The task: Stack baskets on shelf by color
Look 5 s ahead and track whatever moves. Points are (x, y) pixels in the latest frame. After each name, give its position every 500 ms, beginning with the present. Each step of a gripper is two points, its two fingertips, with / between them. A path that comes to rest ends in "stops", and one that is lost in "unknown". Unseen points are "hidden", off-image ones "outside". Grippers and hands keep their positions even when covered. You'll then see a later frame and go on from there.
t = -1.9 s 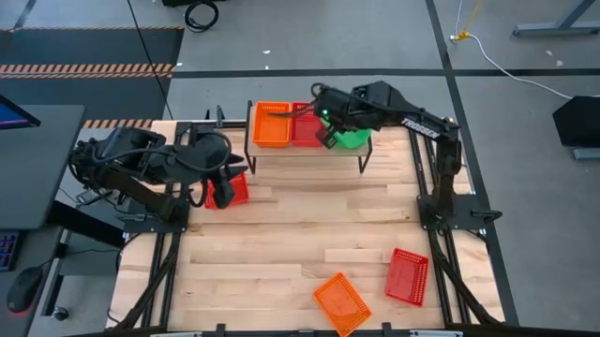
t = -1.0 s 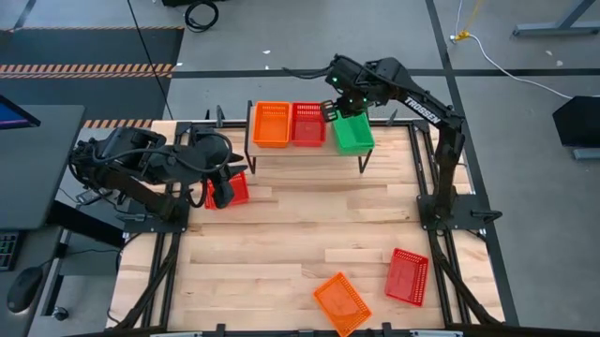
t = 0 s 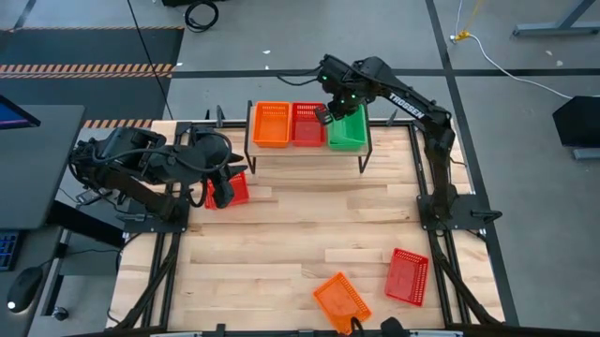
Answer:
green plastic basket: (347, 124) (346, 122) (346, 122) (346, 122) (346, 120) (347, 117) (347, 114) (346, 111) (348, 112) (347, 116) (347, 118)
robot's right gripper: (335, 116)/(338, 114) (343, 107)/(347, 106) (333, 112)/(342, 109) (326, 114)/(341, 112) (328, 121)/(338, 120) (336, 119)/(336, 119) (336, 119)/(336, 119) (344, 108)/(344, 108) (345, 111)/(345, 111) (342, 118)/(343, 117) (333, 118)/(340, 116)

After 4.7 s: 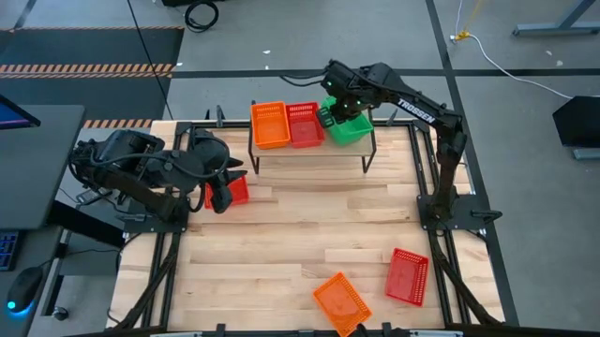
robot's right gripper: (336, 118)/(339, 117) (329, 113)/(338, 109) (339, 131)/(339, 119) (342, 149)/(342, 138) (357, 144)/(357, 134) (355, 143)/(354, 133) (359, 149)/(360, 142) (357, 150)/(358, 147) (356, 150)/(356, 147) (358, 147)/(358, 143) (352, 141)/(352, 134)

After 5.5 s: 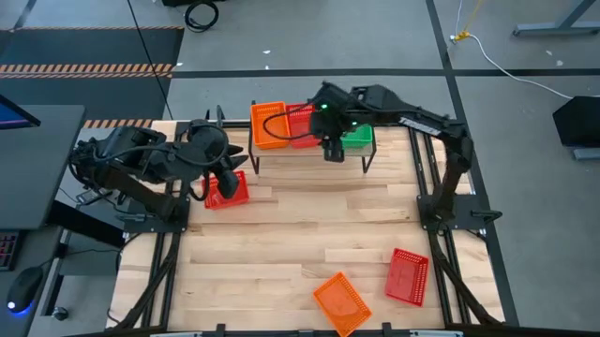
robot's left gripper: (244, 150)/(249, 157) (248, 154)/(253, 161) (254, 158)/(259, 165) stops
robot's right gripper: (319, 144)/(319, 131) (312, 149)/(312, 137) (317, 149)/(317, 140) (318, 148)/(320, 142) (318, 149)/(319, 145) (318, 147)/(318, 144) (324, 149)/(324, 146) (322, 148)/(321, 145) stops

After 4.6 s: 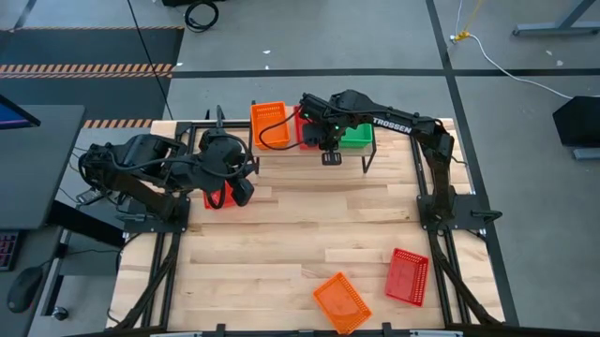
red plastic basket: (226, 190) (226, 190) (226, 190) (226, 190) (226, 190) (226, 190) (226, 190) (226, 190) (236, 200) (270, 207) (282, 199)
robot's left gripper: (254, 158)/(259, 165) (254, 158)/(259, 165) (254, 158)/(259, 165) (253, 158)/(258, 165) (242, 167)/(246, 174) (230, 203)/(235, 210) (232, 208)/(237, 220) (223, 200)/(229, 212) (235, 217)/(235, 218) (260, 224)/(260, 224) (264, 214)/(263, 215)
robot's right gripper: (322, 148)/(321, 144) (321, 148)/(321, 142) (320, 148)/(321, 143) (317, 153)/(317, 147) (312, 139)/(314, 131) (319, 161)/(321, 153) (318, 175)/(318, 166) (318, 177)/(318, 168) (318, 177)/(318, 168) (318, 180)/(313, 171) (310, 199)/(302, 189)

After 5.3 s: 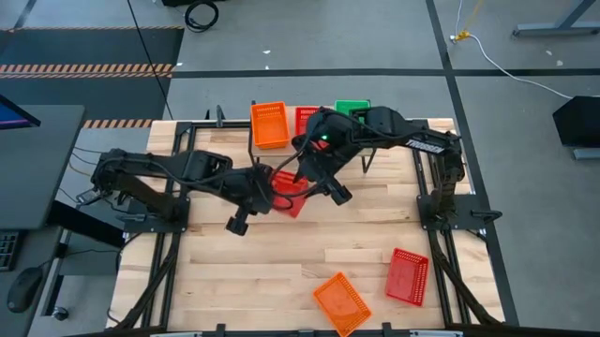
red plastic basket: (285, 193) (288, 186) (285, 175) (294, 144) (308, 128) stops
robot's left gripper: (269, 209)/(268, 210) (273, 201)/(273, 202) (276, 187)/(274, 194) (269, 156)/(268, 176) (264, 147)/(265, 166) (262, 145)/(265, 163) stops
robot's right gripper: (305, 198)/(294, 184) (306, 200)/(298, 188) (304, 195)/(304, 195) (300, 165)/(300, 165) (311, 138)/(311, 138) (306, 144)/(306, 144) (306, 151)/(306, 151) (306, 144)/(307, 140) (307, 149)/(307, 139) (305, 148)/(306, 139) (311, 148)/(312, 139)

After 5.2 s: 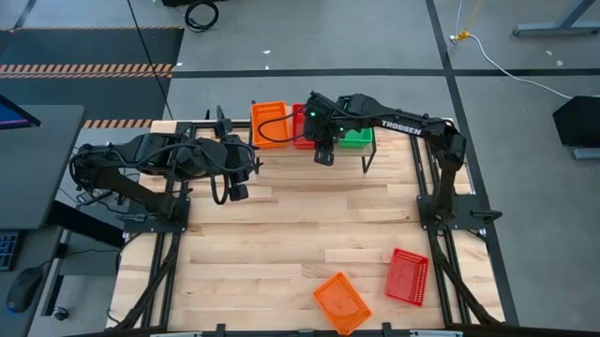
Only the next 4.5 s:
orange plastic basket: (342, 304) (342, 304) (342, 304) (342, 304) (342, 304) (342, 304) (342, 304) (342, 304) (333, 285) (315, 251)
robot's left gripper: (260, 149)/(263, 163) (260, 150)/(263, 163) (260, 155)/(263, 168) (258, 155)/(261, 168) (265, 158)/(268, 171) (274, 168)/(279, 180) (279, 197)/(282, 209) (279, 220)/(283, 232) (277, 226)/(282, 237) (275, 223)/(279, 235)
robot's right gripper: (315, 148)/(316, 140) (317, 146)/(317, 145) (318, 151)/(318, 144) (320, 147)/(320, 140) (330, 192)/(328, 182) (335, 247)/(333, 236) (342, 289)/(339, 277) (333, 294)/(329, 284) (322, 277)/(318, 267) (314, 228)/(314, 219)

